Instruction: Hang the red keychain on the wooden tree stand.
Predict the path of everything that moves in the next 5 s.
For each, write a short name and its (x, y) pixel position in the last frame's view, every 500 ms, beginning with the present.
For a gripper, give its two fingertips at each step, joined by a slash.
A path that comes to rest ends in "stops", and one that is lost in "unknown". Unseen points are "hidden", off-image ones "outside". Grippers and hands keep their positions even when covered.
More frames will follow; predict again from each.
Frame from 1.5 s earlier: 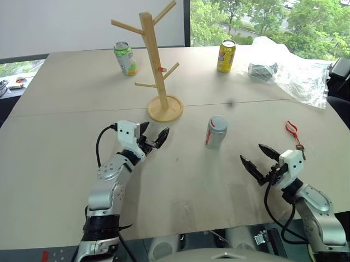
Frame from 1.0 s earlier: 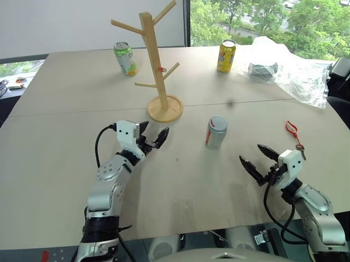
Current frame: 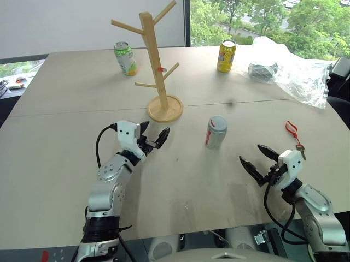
silver can with red stripe: (216, 132) (216, 132) (216, 132) (216, 132) (217, 132) (217, 132) (208, 124) (114, 114) (90, 119) (73, 118) (67, 120)
left gripper: (150, 121)/(170, 127) (161, 105)/(183, 114) (173, 89)/(195, 101) (194, 95)/(215, 110) (203, 109)/(222, 122) (211, 122)/(229, 133) (201, 118)/(220, 126) (104, 109)/(124, 103) (78, 115)/(98, 110) (61, 115)/(79, 109) (42, 113)/(73, 103)
right gripper: (239, 156)/(257, 144) (237, 160)/(253, 146) (235, 164)/(250, 147) (234, 165)/(249, 147) (234, 164)/(250, 146) (235, 162)/(251, 144) (234, 159)/(250, 142) (220, 181)/(226, 153) (218, 176)/(224, 149) (217, 174)/(223, 148) (217, 172)/(224, 147)

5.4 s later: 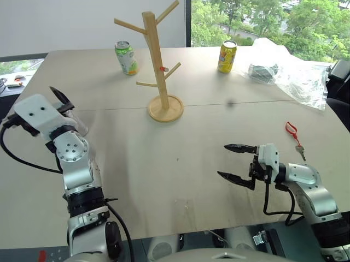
silver can with red stripe: (67, 120) (60, 125) stops
red keychain with key: (296, 139) hidden (292, 136) (292, 136) (292, 136) (289, 135) (272, 114) (210, 79) (178, 80) (167, 81) (167, 80)
left gripper: (20, 104)/(50, 86) (150, 91)/(178, 102) (193, 141)/(206, 166) (205, 155)/(213, 184) (206, 155)/(215, 183) (206, 153)/(216, 180) (198, 136)/(212, 159) (172, 105)/(194, 119) (143, 100)/(168, 107) (132, 97)/(158, 102) (134, 97)/(161, 101)
right gripper: (217, 171)/(224, 146) (243, 119)/(262, 110) (276, 129)/(288, 128) (283, 131)/(293, 131) (279, 130)/(296, 132) (281, 130)/(287, 130) (268, 110)/(271, 108) (211, 74)/(214, 70) (179, 75)/(182, 72) (166, 76)/(169, 72) (165, 74)/(169, 70)

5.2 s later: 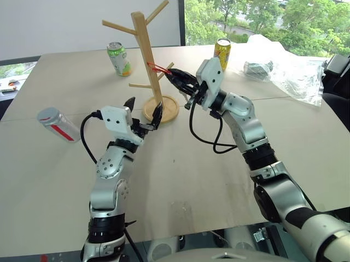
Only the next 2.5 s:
red keychain with key: (167, 78) (166, 79) (166, 80) (165, 81) (155, 85) (157, 86)
left gripper: (135, 97)/(162, 101) (136, 97)/(163, 101) (138, 97)/(164, 101) (138, 97)/(165, 102) (130, 101)/(156, 104) (93, 115)/(121, 111)
right gripper: (165, 73)/(168, 69) (165, 74)/(169, 70) (165, 75)/(169, 71) (165, 79)/(171, 72) (179, 86)/(198, 71) (241, 90)/(262, 85)

